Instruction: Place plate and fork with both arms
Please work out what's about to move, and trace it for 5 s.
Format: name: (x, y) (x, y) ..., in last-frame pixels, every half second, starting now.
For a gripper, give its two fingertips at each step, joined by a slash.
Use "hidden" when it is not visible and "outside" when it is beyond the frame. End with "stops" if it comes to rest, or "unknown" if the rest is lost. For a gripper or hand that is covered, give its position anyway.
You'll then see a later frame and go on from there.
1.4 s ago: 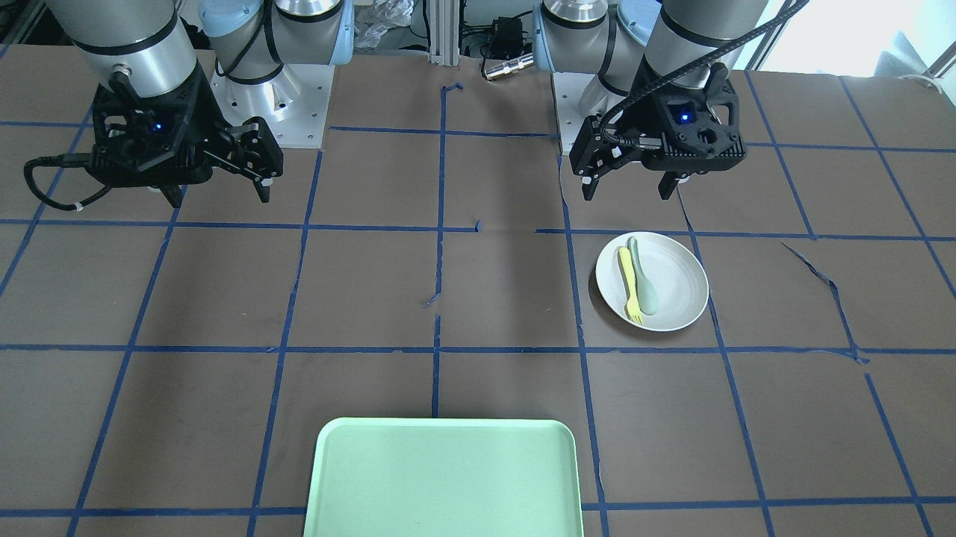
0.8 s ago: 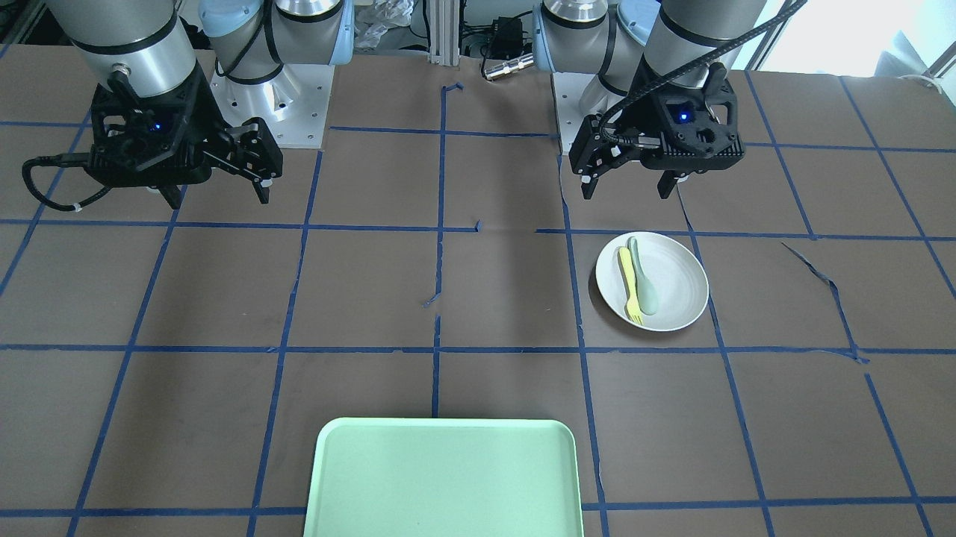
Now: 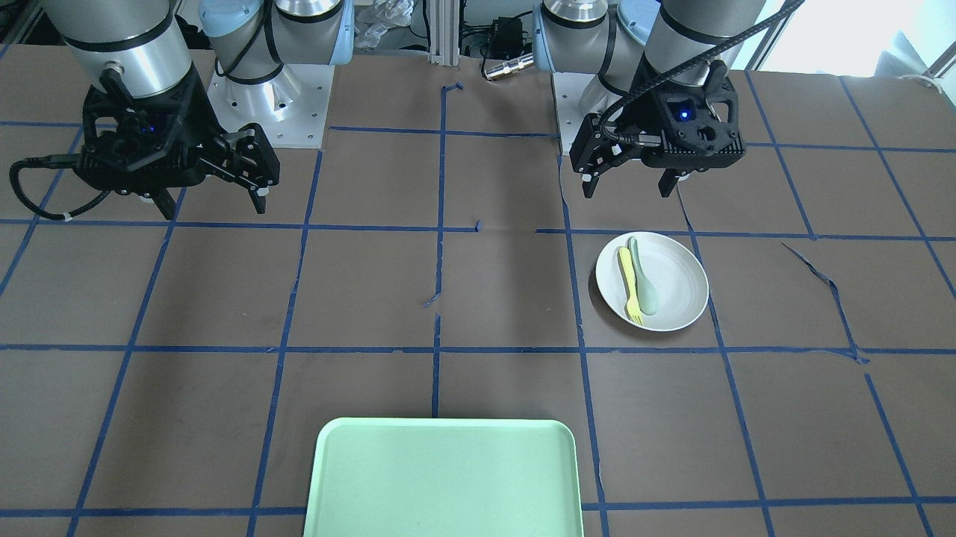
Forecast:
white plate: (653, 282) (653, 282) (653, 282) (653, 282) (653, 282) (653, 282) (653, 281) (653, 283) (634, 316) (616, 350) (574, 395)
yellow fork: (629, 285) (629, 285) (629, 285) (629, 285) (629, 285) (629, 285) (630, 284) (631, 286) (611, 319) (591, 353) (550, 397)
pale green spoon: (644, 277) (644, 277) (644, 277) (644, 277) (644, 277) (644, 277) (645, 277) (646, 278) (627, 310) (608, 343) (568, 387)
robot's left gripper: (658, 194)/(588, 194) (657, 196)/(588, 196) (665, 201)/(597, 201) (720, 224)/(663, 226) (740, 252)/(691, 256) (715, 260)/(675, 264) (707, 268)/(681, 271) (697, 273)/(693, 274) (694, 290)/(691, 290) (677, 325)/(676, 325) (629, 396)/(627, 395)

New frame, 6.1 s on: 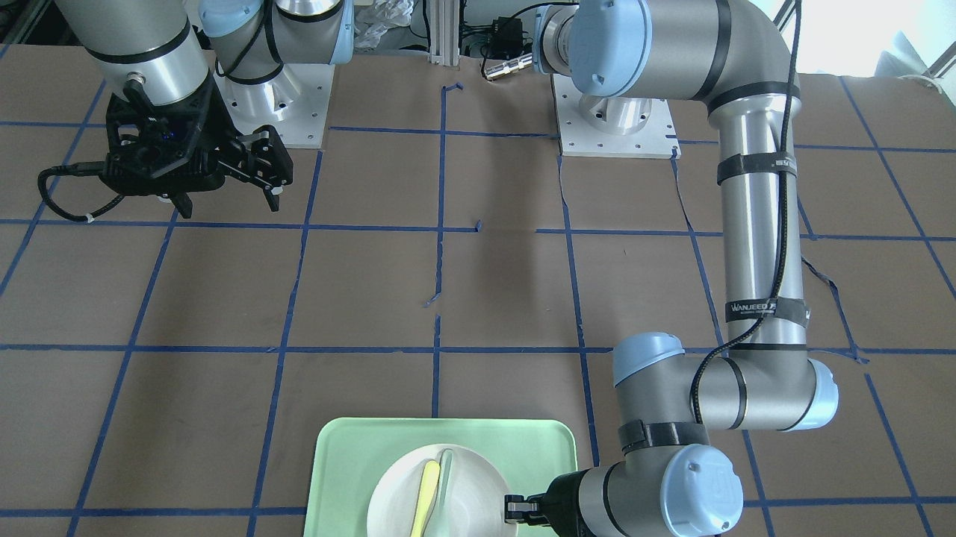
robot's left gripper: (508, 514)/(506, 513) (508, 519)/(503, 519) (542, 499)/(494, 496) (611, 400)/(547, 399) (657, 254)/(589, 260) (672, 204)/(605, 215) (669, 198)/(600, 199) (670, 205)/(600, 204) (664, 216)/(596, 216) stops
robot's right gripper: (274, 207)/(194, 213) (274, 207)/(194, 213) (273, 207)/(194, 213) (274, 207)/(194, 213) (274, 207)/(194, 213) (274, 208)/(194, 213) (275, 211)/(196, 217) (297, 232)/(219, 241) (362, 343)/(285, 357) (408, 467)/(337, 477) (424, 511)/(365, 518)

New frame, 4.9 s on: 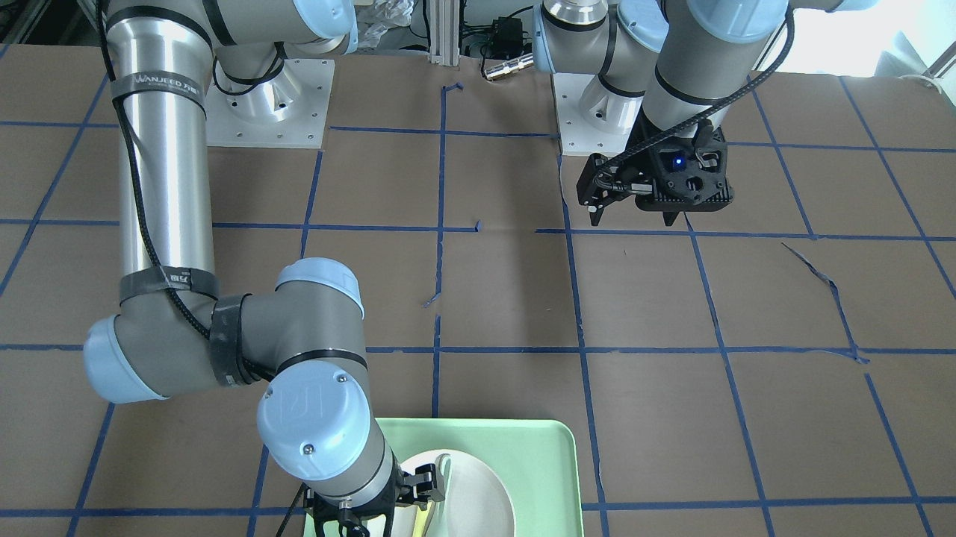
yellow fork: (423, 519) (423, 519) (423, 519) (423, 519) (423, 519) (423, 519) (424, 519) (399, 519) (359, 518) (343, 516) (343, 514)
robot's right gripper: (423, 507)/(357, 515) (431, 511)/(382, 514) (457, 498)/(415, 502) (449, 496)/(414, 500) (437, 494)/(419, 496) (437, 493)/(420, 495) (434, 492)/(425, 493) (421, 494)/(414, 495) (345, 504)/(338, 505) (342, 496)/(335, 496) (352, 480)/(338, 481)

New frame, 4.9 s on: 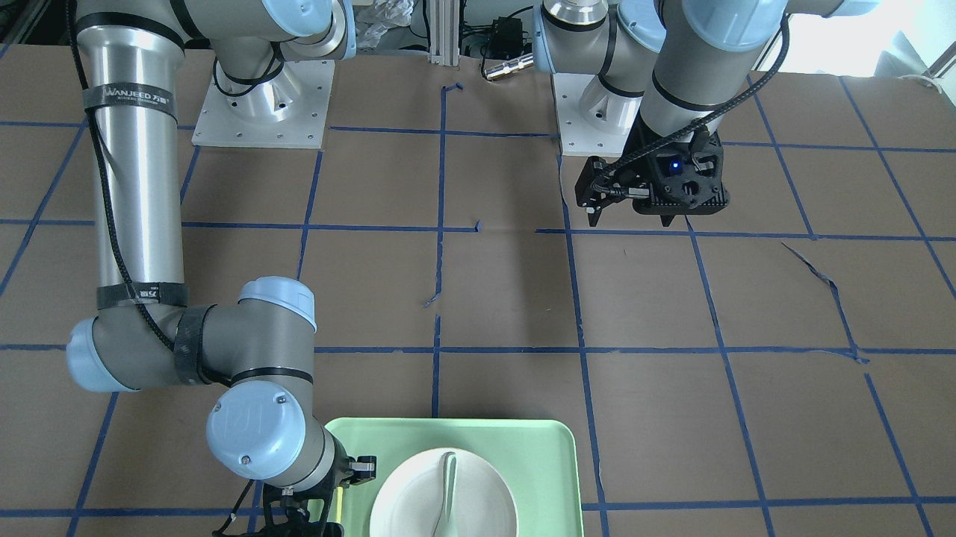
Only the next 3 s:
robot's left gripper: (659, 222)/(593, 222) (659, 221)/(593, 221) (660, 220)/(594, 220) (660, 219)/(593, 219) (661, 214)/(594, 214) (673, 206)/(603, 206) (672, 204)/(602, 204)
robot's right gripper: (346, 481)/(339, 481) (370, 478)/(322, 482) (349, 414)/(279, 421) (316, 292)/(241, 297) (265, 228)/(188, 229) (262, 215)/(186, 217) (260, 209)/(182, 210)

